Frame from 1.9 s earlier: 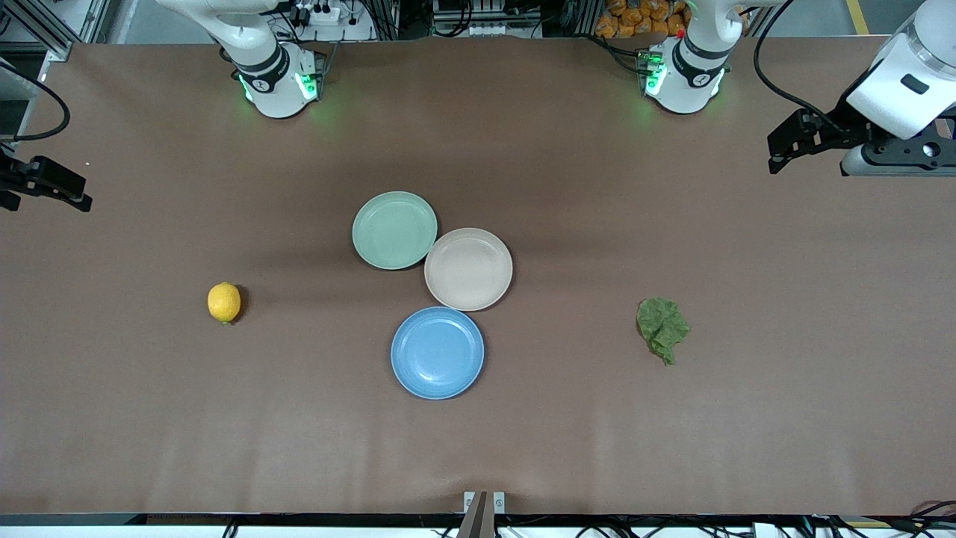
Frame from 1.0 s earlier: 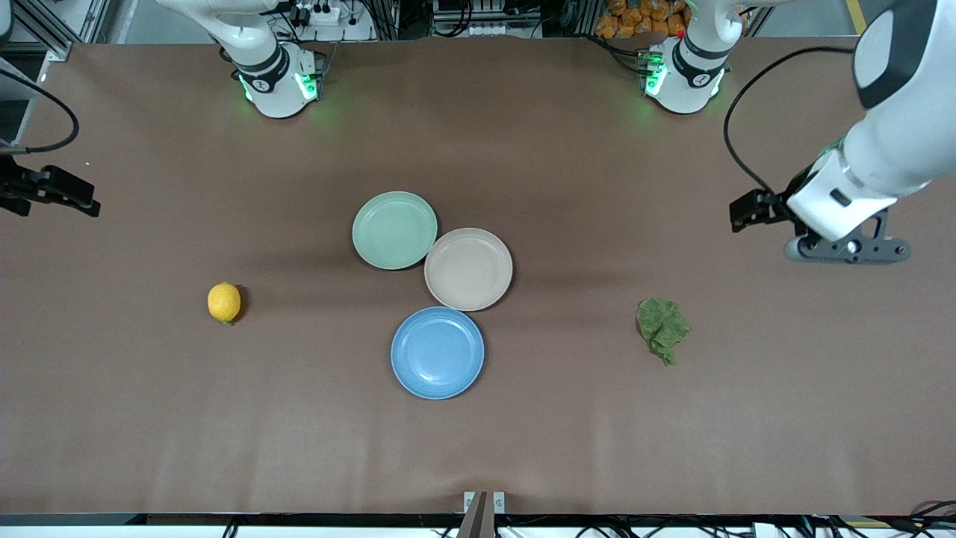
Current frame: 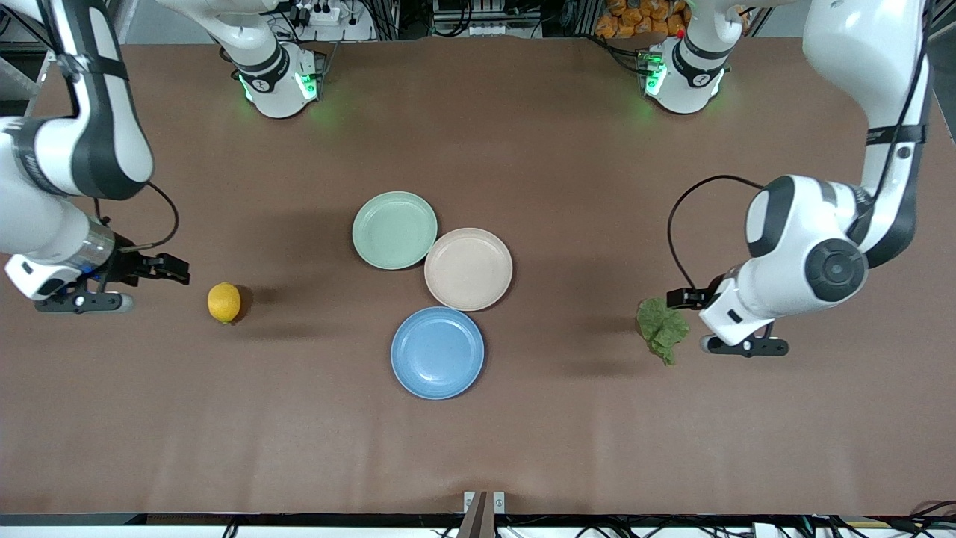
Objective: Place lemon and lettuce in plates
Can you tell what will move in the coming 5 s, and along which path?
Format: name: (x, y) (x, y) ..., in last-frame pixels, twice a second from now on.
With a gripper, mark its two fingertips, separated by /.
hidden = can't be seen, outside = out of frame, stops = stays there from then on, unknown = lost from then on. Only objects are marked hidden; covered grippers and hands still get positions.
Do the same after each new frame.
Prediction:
yellow lemon: (224, 302) (224, 302) (224, 302) (224, 302) (224, 302) (241, 306) (278, 315) (324, 326) (376, 339) (403, 342) (415, 339)
green lettuce leaf: (662, 329) (662, 329) (662, 329) (662, 329) (662, 329) (663, 329) (665, 331) (656, 321) (622, 295) (572, 270) (530, 251)
robot's left gripper: (675, 304)/(721, 306) (656, 314)/(699, 314) (651, 326)/(693, 327) (646, 333)/(687, 333) (642, 334)/(681, 335) (649, 335)/(671, 335) (658, 337)/(660, 337) (657, 336)/(659, 336) (613, 302)/(615, 302) (567, 278)/(569, 278) (528, 260)/(530, 260)
robot's right gripper: (136, 281)/(184, 279) (166, 293)/(210, 289) (189, 303)/(230, 300) (204, 311)/(242, 308) (213, 312)/(239, 310) (213, 313)/(239, 312) (245, 325)/(271, 326) (318, 331)/(344, 334) (374, 349)/(399, 350) (400, 351)/(424, 350) (406, 349)/(431, 347)

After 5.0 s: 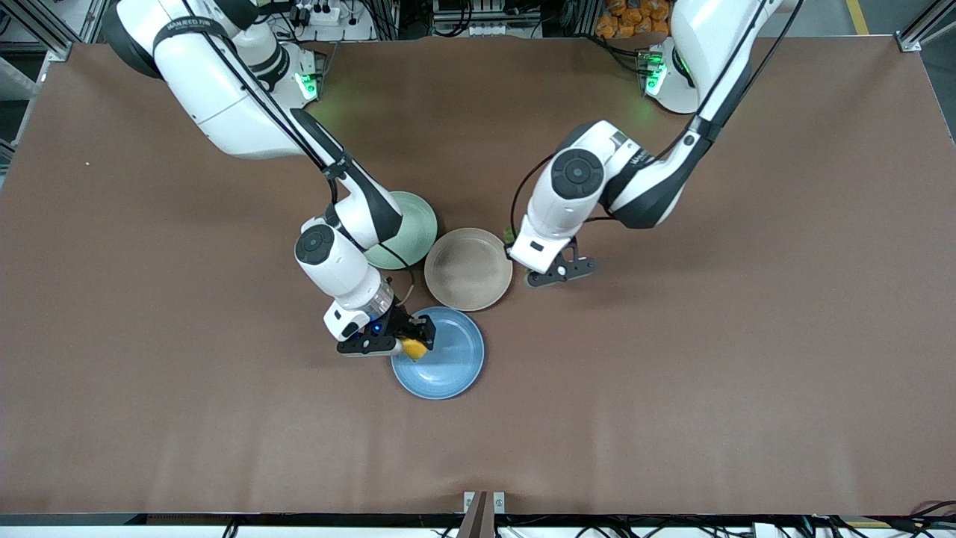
green lettuce leaf: (530, 251) (493, 251) (466, 258) (462, 273) stops
robot's left gripper: (528, 260)/(530, 260) (490, 257)/(492, 257) (459, 262)/(461, 262) (453, 270)/(478, 265) (501, 305)/(539, 292) (571, 336)/(610, 322) (623, 340)/(665, 329) (666, 296)/(711, 289) (676, 250)/(720, 242) (699, 245)/(746, 235) (731, 237)/(784, 231)
robot's right gripper: (406, 349)/(431, 347) (399, 350)/(431, 348) (379, 354)/(416, 354) (308, 329)/(352, 329) (228, 322)/(274, 316) (153, 299)/(204, 297) (101, 268)/(159, 268) (44, 240)/(112, 244) (9, 217)/(81, 225) (5, 211)/(76, 218) outside/(68, 223)

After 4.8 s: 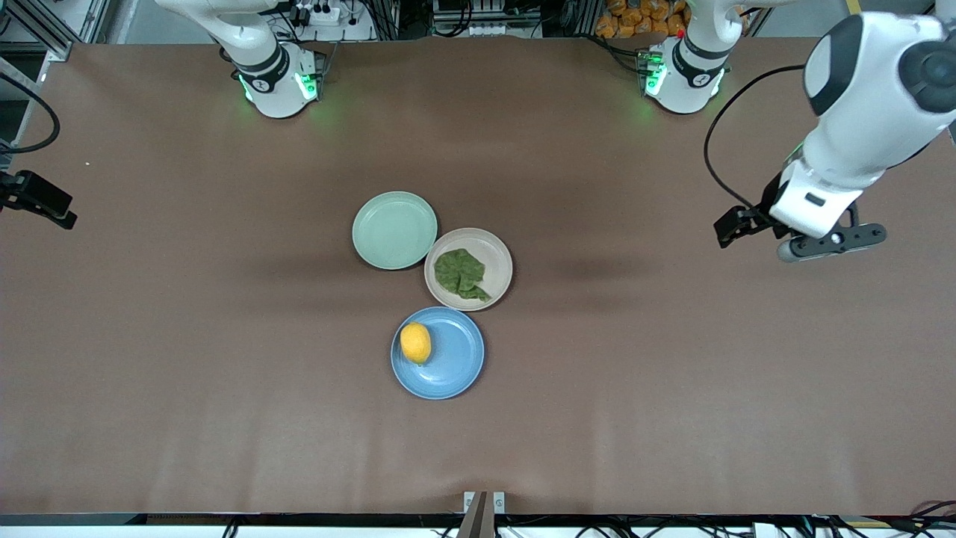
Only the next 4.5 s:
robot's left gripper: (723, 244)/(773, 235) (744, 217)/(802, 216) (762, 193)/(823, 192) (767, 183)/(830, 184) (770, 178)/(834, 180) stops
robot's right gripper: (1, 214)/(70, 223) outside/(67, 226) (7, 221)/(75, 229) (3, 221)/(71, 230) (5, 222)/(72, 231) (14, 224)/(79, 232) (21, 223)/(84, 231) (36, 216)/(97, 222) (41, 211)/(102, 215) (43, 210)/(103, 214)

